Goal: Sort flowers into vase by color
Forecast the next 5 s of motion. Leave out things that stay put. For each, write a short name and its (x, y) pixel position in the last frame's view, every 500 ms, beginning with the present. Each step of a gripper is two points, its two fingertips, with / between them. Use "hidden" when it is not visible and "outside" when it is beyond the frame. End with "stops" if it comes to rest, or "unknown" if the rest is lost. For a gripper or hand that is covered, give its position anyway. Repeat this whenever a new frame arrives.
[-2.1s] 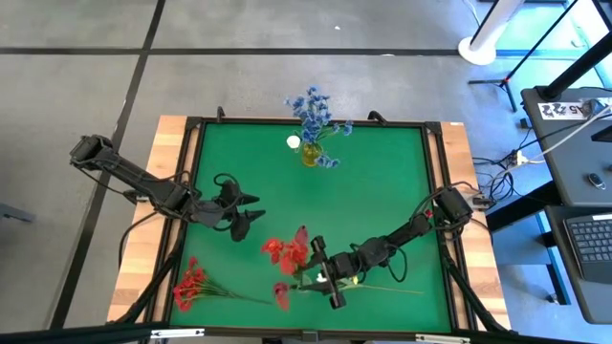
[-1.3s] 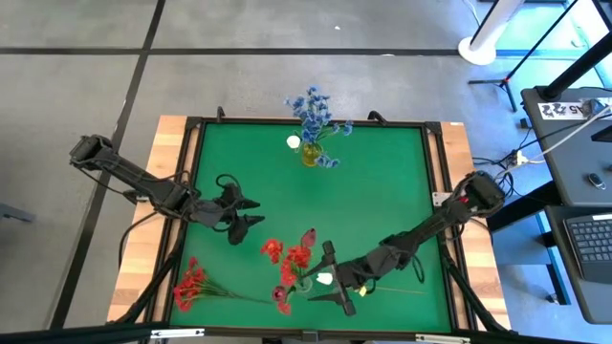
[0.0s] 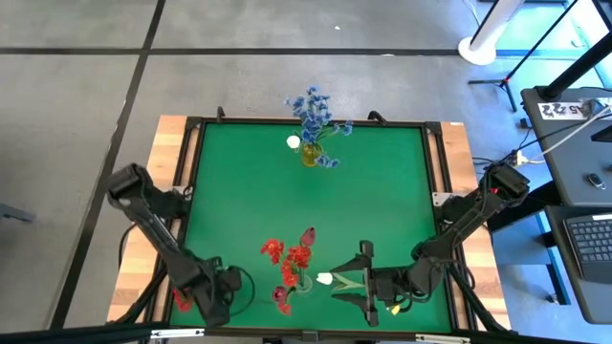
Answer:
red flower bunch: (207, 288) (205, 282) (211, 259) (230, 229) (252, 218) (262, 213) (266, 211) stops
robot's left gripper: (225, 290)/(226, 304) (217, 280)/(219, 295) (220, 250)/(221, 253) (239, 227)/(239, 228) (260, 222)/(260, 223) (272, 206)/(272, 207) (275, 207)/(275, 208) (280, 206)/(280, 206) stops
robot's right gripper: (332, 296)/(331, 272) (332, 291)/(332, 268) (346, 271)/(350, 248) (350, 227)/(355, 207) (341, 219)/(345, 201) (322, 212)/(325, 193) (318, 213)/(319, 193) (317, 201)/(319, 184) (304, 196)/(306, 183) (305, 190)/(305, 186) (306, 188)/(306, 188)

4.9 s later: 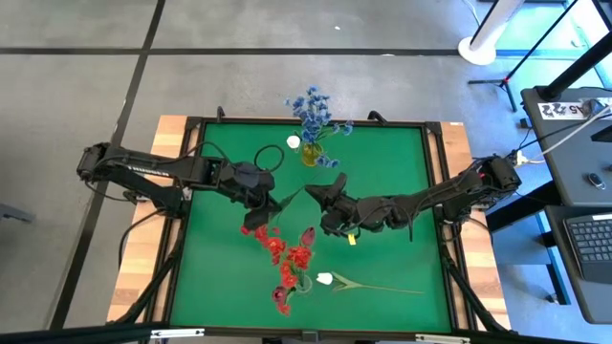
red flower bunch: (271, 213) (270, 215) (267, 213) (268, 219) (268, 226) (268, 223) (269, 226) (269, 227) (259, 211) (264, 196) (279, 174)
robot's left gripper: (280, 210)/(280, 210) (280, 211)/(280, 212) (275, 210)/(275, 211) (276, 215)/(276, 215) (278, 222)/(278, 223) (278, 219)/(278, 219) (279, 224)/(279, 225) (279, 223)/(279, 224) (274, 206)/(275, 213) (258, 176)/(259, 189) (241, 167)/(243, 180)
robot's right gripper: (306, 186)/(307, 186) (306, 195)/(306, 187) (304, 205)/(304, 197) (303, 199)/(303, 190) (306, 195)/(306, 191) (306, 201)/(305, 196) (308, 200)/(307, 193) (308, 197)/(308, 196) (309, 193)/(309, 193) (315, 185)/(315, 185) (332, 178)/(332, 177)

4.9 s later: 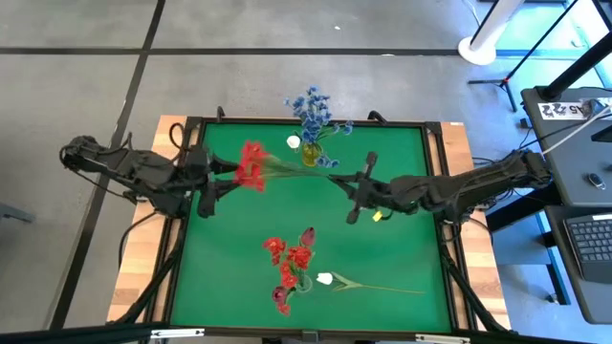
red flower bunch: (273, 169) (304, 194) (336, 220) (316, 217) (299, 213) (294, 202) (291, 190) (287, 176) (262, 188) (207, 211) (245, 263)
robot's left gripper: (243, 168)/(245, 182) (239, 171)/(241, 185) (256, 188)/(259, 203) (280, 203)/(281, 220) (301, 208)/(300, 227) (300, 210)/(298, 230) (305, 193)/(304, 211) (304, 191)/(304, 197) (284, 189)/(284, 190) (237, 217)/(237, 218) (262, 265)/(262, 265)
robot's right gripper: (329, 177)/(329, 177) (335, 207)/(335, 206) (356, 234)/(356, 233) (329, 234)/(329, 233) (320, 234)/(320, 233) (317, 227)/(317, 227) (315, 224)/(315, 223) (315, 224)/(315, 223) (326, 231)/(324, 215) (345, 225)/(345, 204) (347, 226)/(347, 207)

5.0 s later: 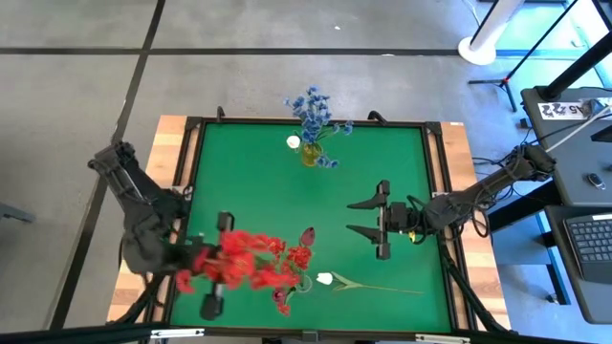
red flower bunch: (245, 263) (294, 253) (309, 266) (315, 258) (315, 256) (314, 255) (322, 253) (330, 251) (352, 253) (367, 262) (369, 264)
robot's left gripper: (262, 265)/(262, 265) (300, 256)/(300, 256) (311, 270)/(311, 270) (316, 264)/(316, 264) (315, 263)/(315, 263) (313, 265)/(313, 265) (313, 261)/(313, 268) (292, 261)/(292, 279) (251, 248)/(257, 266) (250, 234)/(256, 248) (243, 220)/(250, 230)
robot's right gripper: (347, 226)/(347, 207) (346, 231)/(346, 213) (351, 252)/(345, 234) (339, 256)/(333, 237) (317, 274)/(310, 254) (311, 265)/(306, 247) (309, 259)/(308, 257) (319, 250)/(319, 250) (329, 262)/(329, 261) (350, 253)/(349, 253) (349, 271)/(349, 270)

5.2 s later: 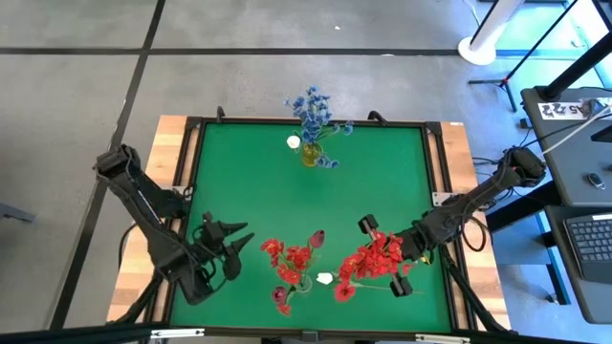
red flower bunch: (370, 262) (357, 266) (341, 270) (327, 273) (314, 274) stops
robot's left gripper: (247, 225)/(253, 234) (272, 247)/(273, 258) (282, 242)/(281, 252) stops
robot's right gripper: (351, 270)/(351, 270) (341, 273)/(341, 272) (328, 273)/(328, 272) (312, 275)/(311, 274) (313, 284)/(307, 267) (332, 282)/(321, 258) (365, 265)/(358, 241) (370, 275)/(369, 256) (355, 289)/(355, 271) (349, 291)/(349, 272) (355, 270)/(356, 260)

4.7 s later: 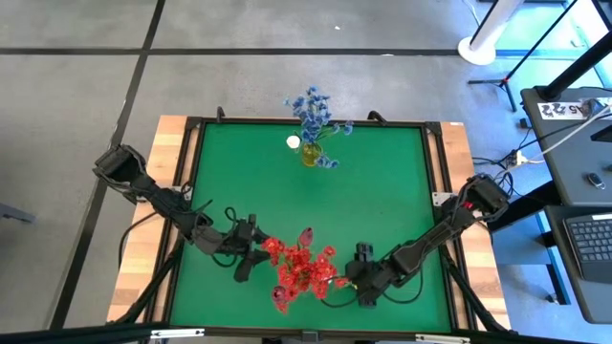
white tulip: (356, 283) (359, 271) (361, 227) (364, 182) (369, 149) (374, 118) (357, 118) (341, 118) (334, 121) (329, 126) (322, 128)
robot's left gripper: (280, 244)/(279, 255) (280, 242)/(279, 253) (279, 240)/(278, 250) (272, 223)/(272, 234) (273, 219)/(274, 229) (281, 205)/(283, 215) (288, 176)/(290, 185) (287, 169)/(290, 178) stops
robot's right gripper: (351, 283)/(351, 266) (355, 265)/(355, 260) (358, 231)/(358, 231) (367, 181)/(368, 181) (351, 172)/(351, 171) (368, 124)/(368, 123) (357, 115)/(357, 115) (337, 115)/(337, 115) (331, 120)/(331, 120) (327, 126)/(327, 126) (318, 128)/(318, 128)

